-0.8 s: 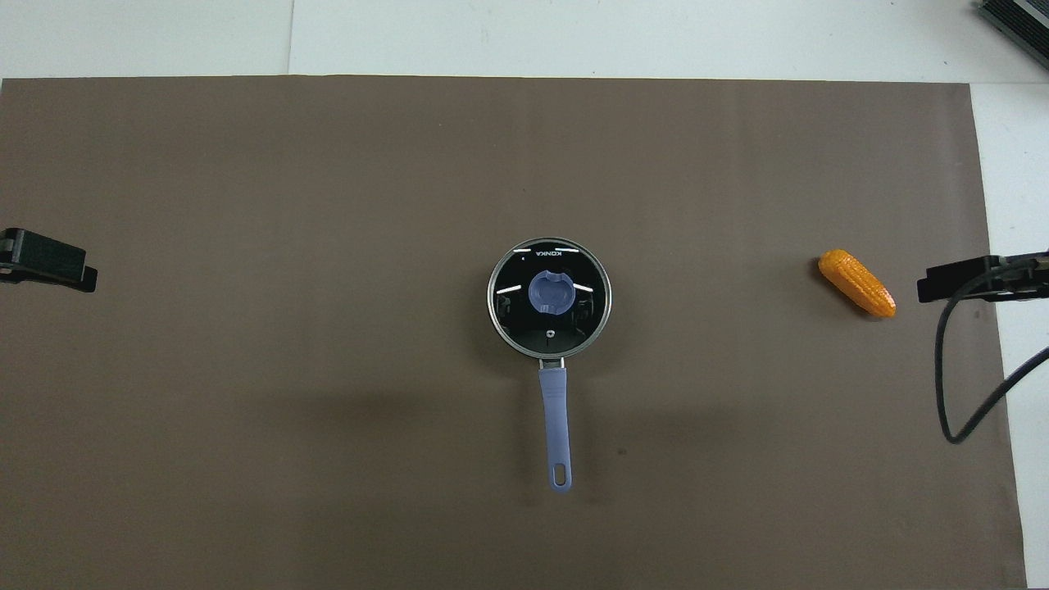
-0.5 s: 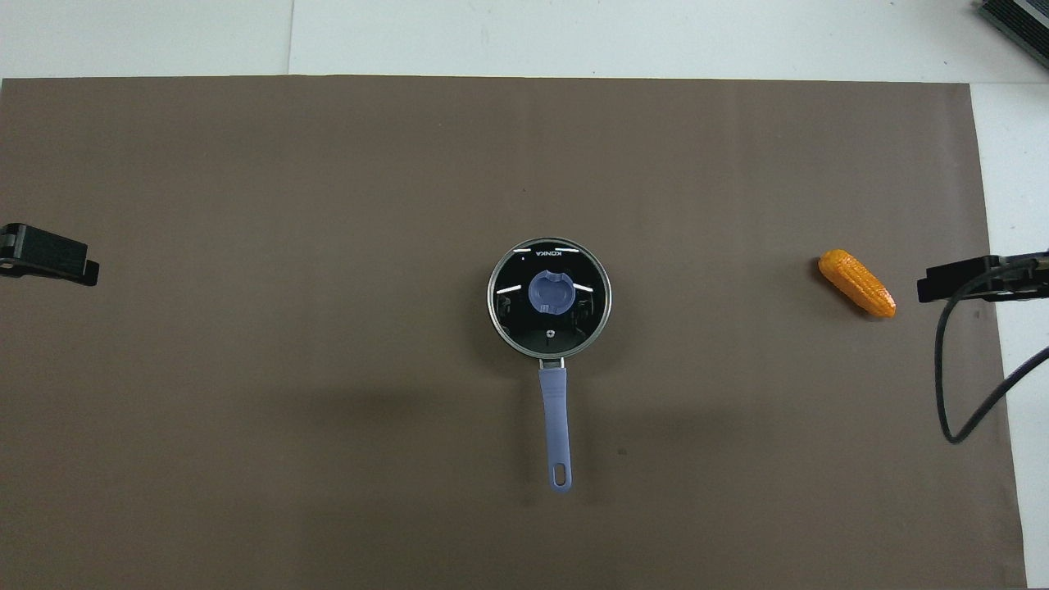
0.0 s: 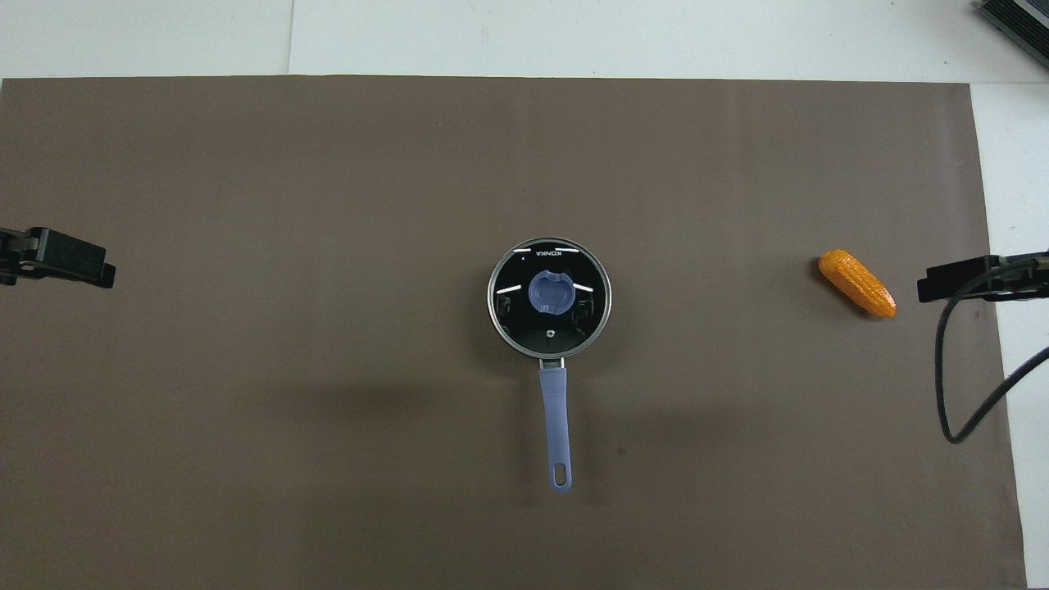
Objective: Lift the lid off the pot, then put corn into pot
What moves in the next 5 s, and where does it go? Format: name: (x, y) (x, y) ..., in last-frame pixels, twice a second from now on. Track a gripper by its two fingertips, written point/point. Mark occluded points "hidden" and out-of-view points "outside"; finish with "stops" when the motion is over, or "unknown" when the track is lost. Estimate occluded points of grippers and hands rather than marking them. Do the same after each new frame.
glass lid with blue knob: (549, 298) (549, 298) (549, 298) (549, 298) (549, 298) (549, 298) (549, 296) (546, 287) (505, 272) (416, 277) (320, 288)
orange corn cob: (857, 284) (857, 284) (857, 284) (857, 284) (857, 284) (858, 282) (861, 270) (859, 248) (826, 247) (724, 254) (616, 264)
robot's left gripper: (102, 276)/(9, 274) (193, 285)/(111, 276) (320, 288)/(248, 271) (449, 295)/(380, 288) (544, 300)/(476, 301) (578, 296)/(513, 301) (577, 291)/(519, 295) (569, 287)/(525, 291) (537, 264)/(489, 268) (419, 261)/(371, 257) (332, 288)/(289, 277)
robot's right gripper: (1019, 289)/(927, 291) (1018, 291)/(925, 292) (987, 267)/(901, 272) (903, 223)/(844, 249) (881, 236)/(847, 280) (863, 257)/(836, 292) (859, 258)/(844, 272) (866, 234)/(846, 247) (835, 237)/(813, 248) (740, 248)/(717, 257) (620, 263)/(595, 267)

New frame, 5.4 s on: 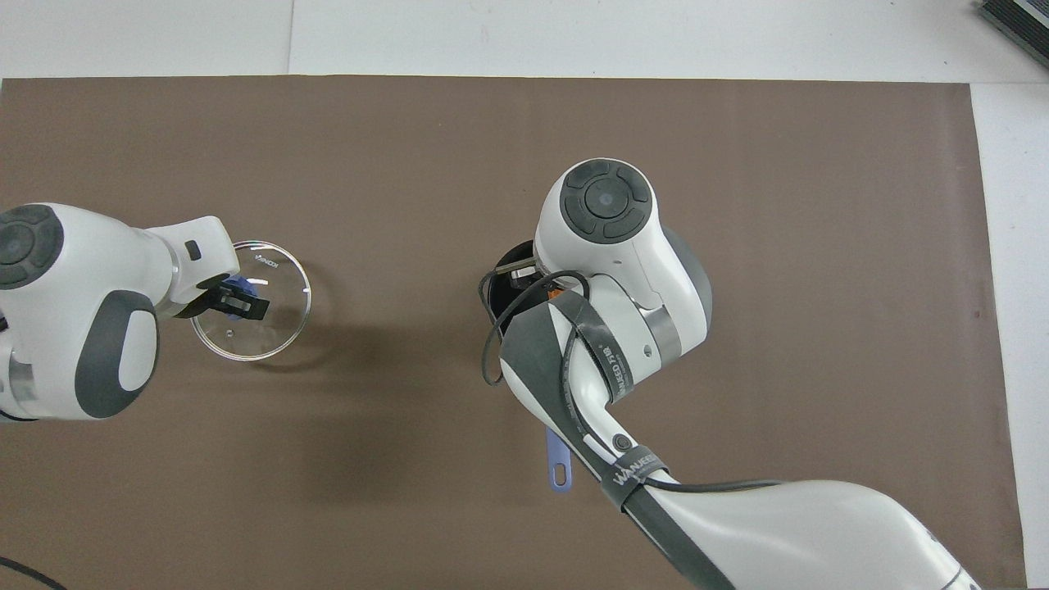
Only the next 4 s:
glass lid with blue knob: (251, 300) (210, 305) stops
orange corn cob: (559, 275) hidden hidden (564, 297) stops
robot's left gripper: (257, 302)/(217, 288) (210, 307)/(169, 292) (220, 276)/(161, 258) (228, 235)/(159, 235) (183, 238)/(105, 245) (139, 255)/(49, 260) (125, 261)/(31, 265) (126, 272)/(32, 276) (125, 274)/(30, 278)
robot's right gripper: (571, 273)/(547, 278) (563, 288)/(540, 294) (570, 285)/(524, 293) (632, 237)/(567, 241) (763, 222)/(687, 217) (905, 242)/(815, 227) (1010, 260)/(911, 247) (1014, 270)/(918, 264) (1035, 273)/(939, 266)

